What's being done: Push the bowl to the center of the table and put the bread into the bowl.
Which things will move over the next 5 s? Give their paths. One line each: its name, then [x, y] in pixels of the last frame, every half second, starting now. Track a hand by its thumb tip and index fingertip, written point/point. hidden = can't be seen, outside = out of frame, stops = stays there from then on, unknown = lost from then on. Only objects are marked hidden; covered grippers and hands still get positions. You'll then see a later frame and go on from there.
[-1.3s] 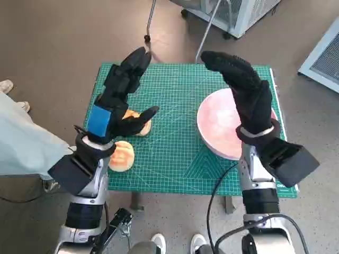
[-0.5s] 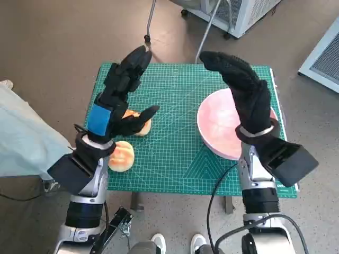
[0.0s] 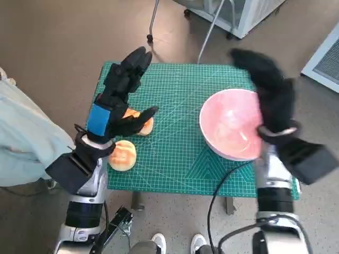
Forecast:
pink bowl: [237, 124] [237, 124] [237, 124] [237, 124] [230, 124] [217, 120] [202, 118] [195, 117] stops
hand on the left: [157, 108]/[150, 53] [155, 109]/[147, 54] [152, 109]/[144, 55] [149, 109]/[141, 57] [147, 111]/[139, 60] [144, 113]/[137, 63] [141, 116]/[133, 66] [130, 116]/[121, 65] [114, 114]/[104, 62] [110, 120]/[114, 73] [111, 129]/[130, 87]
hand on the right: [290, 79]/[232, 52] [302, 87]/[256, 65] [314, 95]/[280, 78] [325, 103]/[304, 92] [304, 100]/[282, 92] [283, 91]/[263, 86] [267, 82]/[248, 78] [266, 72]/[245, 65] [274, 61]/[249, 47] [275, 71]/[238, 49] [274, 86]/[223, 56]

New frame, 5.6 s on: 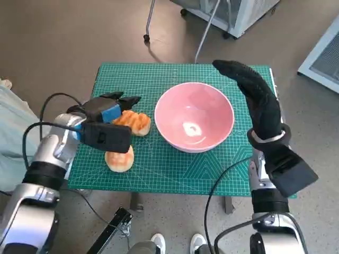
oblong striped bread: [131, 121] [132, 121] [133, 122] [132, 121] [131, 104] [160, 70] [188, 62] [196, 90] [189, 114] [188, 121] [189, 123]
hand on the left: [114, 134]/[140, 98] [119, 135]/[143, 105] [123, 136]/[145, 111] [124, 134]/[145, 112] [124, 118]/[144, 93] [151, 85]/[176, 53] [177, 76]/[207, 42] [186, 101]/[214, 74] [180, 111]/[208, 86] [182, 95]/[203, 49] [155, 95]/[174, 37]
hand on the right: [273, 98]/[214, 63] [272, 100]/[214, 65] [271, 102]/[213, 66] [271, 102]/[214, 67] [274, 98]/[218, 66] [276, 98]/[219, 66] [279, 98]/[221, 66] [283, 99]/[226, 66] [287, 99]/[228, 65] [285, 99]/[227, 65] [284, 98]/[224, 65]

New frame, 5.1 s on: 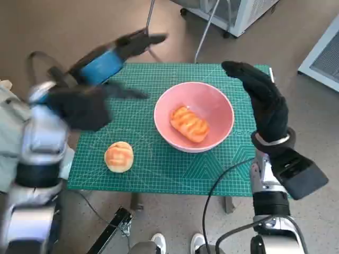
round bread bun: [120, 156] [120, 156] [120, 156] [120, 156] [121, 154] [117, 139] [128, 103] [171, 86] [186, 110] [189, 126] [186, 134]
hand on the left: [148, 96]/[167, 36] [105, 157]/[127, 112] [105, 167]/[129, 123] [110, 171]/[135, 134] [113, 170]/[138, 142] [109, 154]/[134, 129] [120, 119]/[147, 89] [161, 104]/[196, 70] [176, 125]/[209, 94] [181, 130]/[212, 89] [180, 118]/[194, 61]
hand on the right: [283, 98]/[223, 65] [275, 93]/[216, 63] [275, 92]/[215, 63] [275, 92]/[214, 63] [278, 93]/[217, 63] [279, 93]/[218, 63] [279, 93]/[217, 64] [279, 92]/[217, 65] [284, 93]/[221, 65] [282, 94]/[221, 65] [287, 91]/[224, 60]

